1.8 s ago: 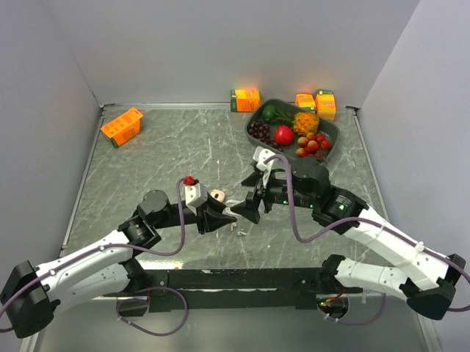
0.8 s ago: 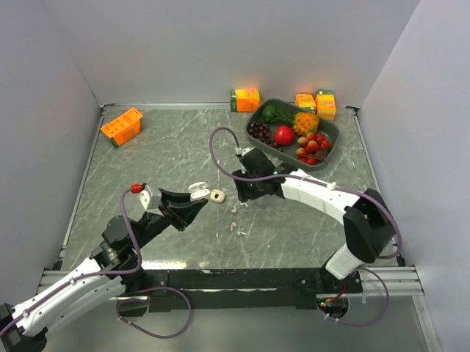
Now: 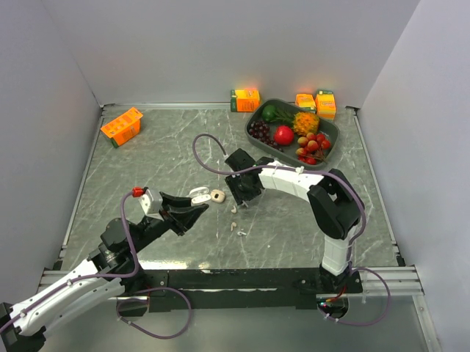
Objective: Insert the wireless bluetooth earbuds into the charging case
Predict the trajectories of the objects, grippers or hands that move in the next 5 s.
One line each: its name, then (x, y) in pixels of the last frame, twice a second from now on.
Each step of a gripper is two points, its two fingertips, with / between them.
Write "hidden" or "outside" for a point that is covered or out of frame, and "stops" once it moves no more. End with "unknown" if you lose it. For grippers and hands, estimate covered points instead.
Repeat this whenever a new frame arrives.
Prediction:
white charging case: (200, 195) (200, 196) (201, 196) (201, 197) (201, 195) (199, 188) (210, 181) (216, 177) (218, 179) stops
robot's left gripper: (203, 199)/(207, 204) (204, 199)/(208, 205) (205, 200)/(208, 206) (205, 201)/(209, 207) (204, 199)/(208, 205) (203, 191)/(207, 196) (213, 184)/(218, 189) (219, 180)/(224, 185) (222, 183)/(227, 189) stops
robot's right gripper: (238, 204)/(248, 199) (240, 205)/(247, 202) (238, 204)/(245, 201) (239, 203)/(243, 202) (243, 195)/(247, 195) (248, 172)/(251, 172) (245, 151)/(249, 151) (239, 158)/(243, 157) (227, 171)/(230, 169) stops

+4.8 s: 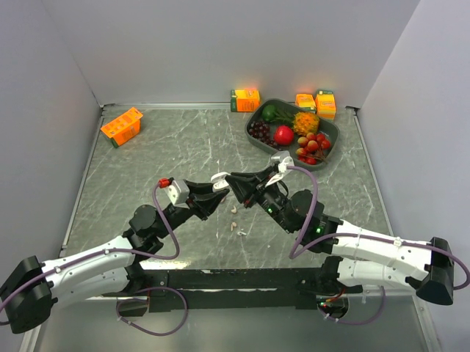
white charging case: (220, 180) (222, 181) (222, 181) (222, 181) (222, 181) (222, 181) (212, 182) (193, 182) (189, 185) (180, 183) (164, 183)
white earbud: hidden hidden hidden (229, 178) (228, 180) (228, 182) (216, 183) (199, 183) (195, 186) (186, 183) (170, 182)
robot's left gripper: (224, 184)/(228, 189) (225, 185)/(230, 191) (227, 185)/(231, 191) (227, 185)/(231, 191) (226, 185)/(231, 191) (226, 185)/(230, 191) (221, 183)/(225, 188) (197, 184)/(202, 189) (193, 188)/(198, 193) (187, 186)/(192, 189) (166, 185)/(171, 186)
robot's right gripper: (226, 175)/(230, 173) (228, 174)/(231, 172) (228, 176)/(231, 174) (228, 177)/(232, 175) (228, 180)/(231, 178) (224, 183)/(236, 177) (248, 171)/(265, 164) (238, 236)/(252, 224) (232, 240)/(242, 230) stops

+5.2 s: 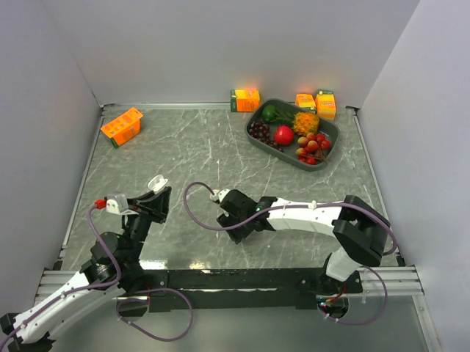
white earbud: hidden hidden hidden (244, 215) (246, 202) stops
robot's right gripper: (232, 238)/(241, 230) (236, 236)/(241, 231) (238, 234)/(240, 232) (247, 206)/(249, 206) (245, 195)/(246, 196) (243, 194)/(254, 200) (243, 197)/(252, 193) (240, 204)/(250, 198) (240, 206)/(248, 200) stops

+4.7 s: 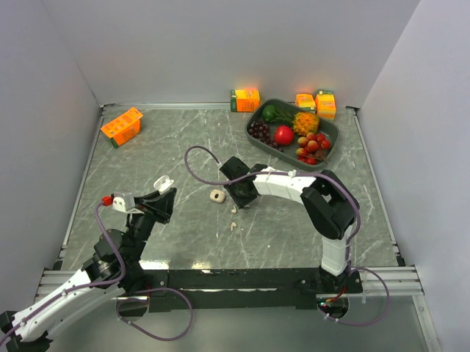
white charging case: (164, 183) (164, 183) (164, 183) (164, 183) (164, 183) (164, 183) (164, 183) (164, 183) (177, 183) (200, 181) (212, 178)
white earbud: (170, 182) (170, 182) (170, 182) (170, 182) (170, 182) (170, 182) (170, 182) (170, 182) (182, 183) (205, 181) (217, 180)
white earbud: (247, 205) (251, 201) (253, 203) (253, 203) (253, 203) (253, 203) (253, 204) hidden hidden hidden (235, 168)
robot's left gripper: (169, 187)/(175, 188) (169, 187)/(175, 188) (169, 187)/(175, 188) (169, 187)/(175, 188) (169, 187)/(175, 188) (169, 187)/(175, 188) (170, 187)/(175, 188) (170, 187)/(175, 188) (175, 187)/(181, 188) (205, 184)/(210, 187) (218, 181)/(223, 186)
robot's right gripper: (241, 205)/(246, 202) (246, 202)/(249, 201) (251, 200)/(254, 201) (249, 199)/(258, 203) (249, 194)/(258, 191) (249, 204)/(257, 199) (250, 204)/(256, 200) (251, 200)/(254, 198) (245, 175)/(249, 174) (238, 169)/(242, 167) (235, 165)/(240, 162)

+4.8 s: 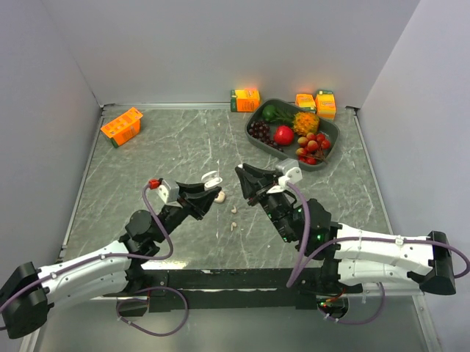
white charging case: (211, 179) (213, 178) (215, 177) (217, 177) (217, 177) (217, 177) (217, 177) (217, 177) (216, 178) (215, 180) (217, 191)
white earbud: (240, 166) (230, 170) (219, 174) hidden hidden hidden hidden hidden (213, 182) (212, 184) (214, 194)
robot's left gripper: (215, 183)/(220, 187) (219, 180)/(223, 186) (220, 181)/(224, 186) (221, 181)/(225, 186) (221, 181)/(226, 186) (221, 181)/(226, 186) (221, 181)/(225, 186) (221, 181)/(225, 186) (220, 180)/(224, 185) (219, 184)/(223, 189) (221, 192)/(225, 198)
robot's right gripper: (237, 166)/(242, 163) (227, 170)/(231, 168) (217, 174)/(221, 171) (212, 177)/(217, 174) (212, 176)/(216, 173) (212, 176)/(217, 173) (211, 176)/(216, 173) (209, 178)/(217, 174) (213, 177)/(227, 169) (228, 149)/(242, 141) (214, 178)/(224, 169)

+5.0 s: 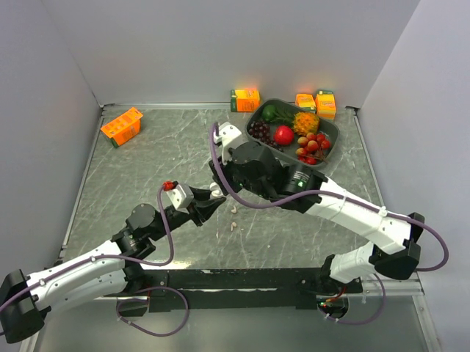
white charging case: (217, 191) (216, 190) (216, 190) (211, 184) (206, 171) (206, 162) (202, 167) (198, 167) stops
robot's left gripper: (221, 192)/(225, 198) (221, 192)/(225, 199) (220, 192)/(224, 198) (213, 184)/(218, 190) (205, 172)/(210, 175) (206, 168)/(210, 167) (201, 170)/(205, 168) (197, 170)/(202, 168) (189, 173)/(201, 167) (161, 177)/(182, 169) (174, 200)/(194, 192)
robot's right gripper: (214, 177)/(224, 168) (214, 180)/(221, 175) (217, 181)/(217, 181) (221, 190)/(221, 190) (255, 170)/(255, 170) (250, 189)/(251, 189) (249, 187)/(251, 186) (252, 186)/(256, 184) (255, 186)/(259, 184) (256, 185)/(262, 183) (248, 192)/(261, 188)

